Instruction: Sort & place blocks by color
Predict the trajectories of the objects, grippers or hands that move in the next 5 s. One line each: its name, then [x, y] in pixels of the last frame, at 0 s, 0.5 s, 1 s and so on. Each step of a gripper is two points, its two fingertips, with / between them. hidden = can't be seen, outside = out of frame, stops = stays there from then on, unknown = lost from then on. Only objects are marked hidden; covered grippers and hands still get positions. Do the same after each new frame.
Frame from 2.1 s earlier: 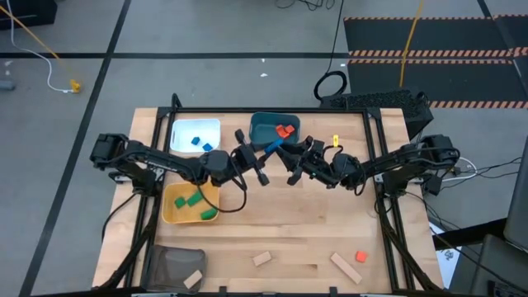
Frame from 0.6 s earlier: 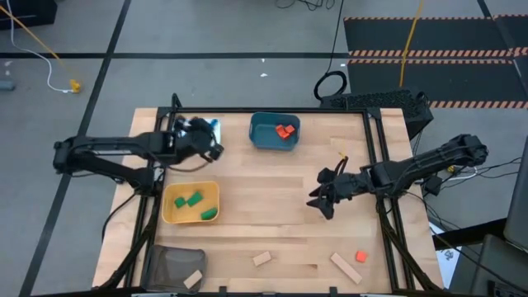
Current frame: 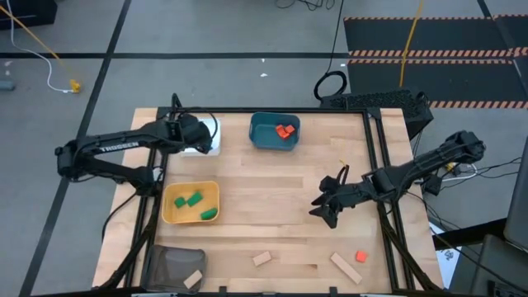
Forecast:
robot's left gripper: [190, 132]/[193, 134] [197, 136]/[200, 137] [202, 137]/[205, 138] [201, 138]/[204, 139] [200, 138]/[206, 141] [209, 138]/[215, 141] [227, 151]/[232, 156] [230, 161]/[234, 167] stops
robot's right gripper: [309, 212]/[311, 204] [312, 218]/[314, 210] [311, 220]/[314, 212] [311, 221]/[313, 213] [311, 221]/[314, 213] [319, 235]/[323, 230] [330, 251]/[337, 247] [334, 259]/[341, 254] [330, 262]/[336, 256] [328, 267]/[333, 261] [329, 263]/[335, 259]

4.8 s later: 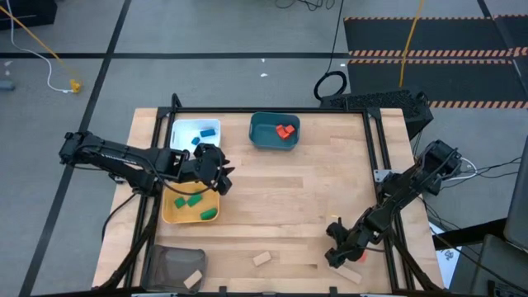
robot's right gripper: [329, 264]/[335, 258] [328, 262]/[333, 259] [328, 257]/[334, 254] [324, 253]/[327, 249] [320, 247]/[318, 241] [315, 235]/[312, 227] [317, 243]/[313, 234] [327, 254]/[325, 246] [328, 263]/[329, 256] [329, 269]/[331, 262] [331, 269]/[332, 262]

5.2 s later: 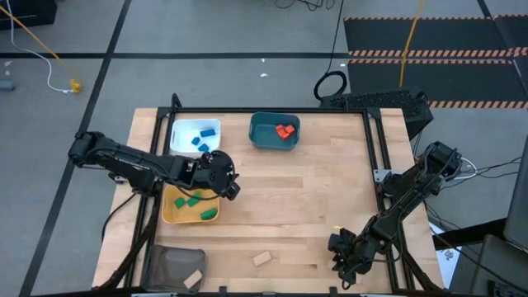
long wooden block: [344, 271] [344, 271] [344, 271] [344, 271] [344, 271] [344, 271] [344, 271] hidden hidden hidden [325, 257]
robot's right gripper: [332, 270]/[333, 262] [331, 269]/[330, 261] [330, 269]/[331, 261] [327, 266]/[328, 258] [327, 266]/[328, 258] [329, 270]/[332, 261] [334, 262]/[337, 254] [333, 275]/[336, 266] [338, 257]/[341, 250] [329, 258]/[331, 251] [321, 254]/[322, 252]

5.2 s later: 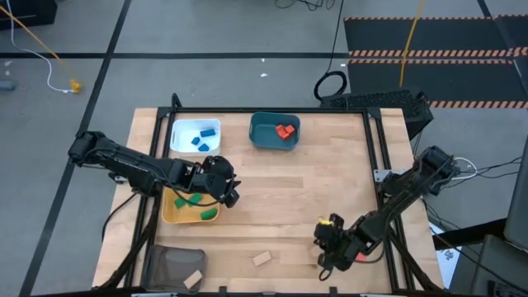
long wooden block: [325, 257] [318, 236] [318, 236] [317, 237] [317, 238] [306, 227] [294, 217] [287, 202] [283, 191] [282, 190] [279, 189]
robot's left gripper: [236, 175]/[240, 181] [236, 176]/[240, 182] [236, 176]/[240, 182] [236, 176]/[240, 182] [240, 175]/[243, 182] [243, 175]/[247, 182] [257, 188]/[259, 194] [260, 189]/[263, 194] [262, 186]/[268, 195] [268, 185]/[273, 194] [269, 182]/[273, 188]
robot's right gripper: [315, 243]/[315, 243] [316, 242]/[318, 236] [316, 239]/[321, 230] [314, 242]/[319, 234] [315, 239]/[318, 234] [311, 236]/[313, 231] [292, 222]/[293, 215] [284, 199]/[285, 192] [281, 192]/[282, 185] [280, 190]/[281, 184] [276, 190]/[277, 184]

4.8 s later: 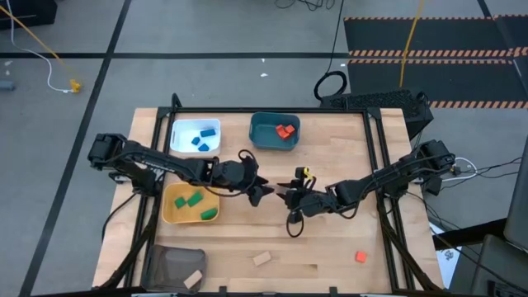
long wooden block: [280, 190] [277, 188] [275, 189] [246, 213] [216, 237] [187, 261] [178, 257] [186, 263] stops
robot's left gripper: [268, 182]/[273, 190] [270, 183]/[271, 184] [269, 184]/[270, 186] [263, 189]/[264, 190] [229, 223]/[229, 225] [183, 253]/[184, 254] [170, 252]/[173, 256] [170, 240]/[174, 244] [221, 212]/[222, 218] [258, 208]/[259, 215] [267, 202]/[268, 208]
robot's right gripper: [277, 190]/[278, 184] [276, 189]/[277, 182] [281, 196]/[282, 184] [309, 206]/[313, 194] [324, 224]/[328, 215] [313, 229]/[317, 220] [312, 228]/[314, 220] [312, 229]/[314, 220] [315, 239]/[317, 232] [313, 251]/[311, 240] [308, 244]/[304, 230]

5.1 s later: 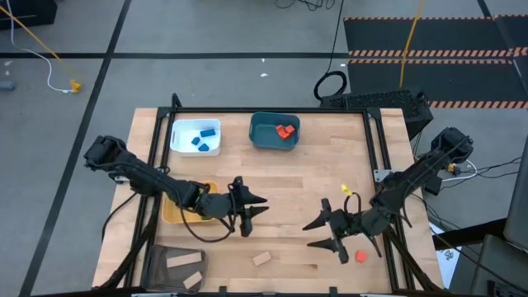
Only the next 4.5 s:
red cube: [361, 257] [361, 257] [361, 257] [361, 257] [361, 257] hidden hidden hidden hidden [321, 242]
robot's right gripper: [307, 243]/[303, 229] [303, 235]/[301, 222] [304, 233]/[303, 219] [330, 241]/[334, 233] [352, 251]/[361, 245] [360, 262]/[369, 257] [358, 260]/[366, 252] [355, 262]/[362, 254] [356, 259]/[359, 254] [330, 255]/[332, 250]

